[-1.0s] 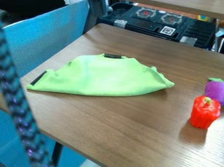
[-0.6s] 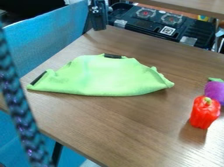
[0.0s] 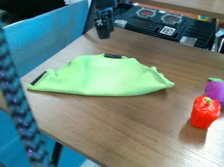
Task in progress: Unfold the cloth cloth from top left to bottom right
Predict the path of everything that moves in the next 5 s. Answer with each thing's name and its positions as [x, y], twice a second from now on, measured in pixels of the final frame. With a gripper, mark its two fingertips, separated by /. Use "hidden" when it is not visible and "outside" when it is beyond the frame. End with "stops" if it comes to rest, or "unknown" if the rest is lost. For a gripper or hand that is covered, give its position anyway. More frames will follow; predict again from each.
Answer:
green cloth: [101, 77] [101, 77] [101, 77] [101, 77] [102, 76] [103, 77] [103, 78] [104, 78] [105, 79] [107, 82] [107, 85]
black robot gripper: [104, 38]/[110, 31] [104, 45]/[110, 38] [105, 54]/[111, 46] [107, 57]/[112, 49] [109, 56]/[111, 55] [107, 59]/[109, 58] [105, 61]/[108, 60] [104, 64]/[106, 63] [99, 78]/[102, 76] [101, 83]/[104, 82] [103, 93]/[106, 92]

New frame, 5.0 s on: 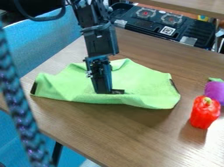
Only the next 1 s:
green cloth: [107, 85] [101, 99] [103, 106]
black robot gripper: [103, 93]/[106, 92] [100, 103]/[103, 100] [94, 99]/[100, 94]

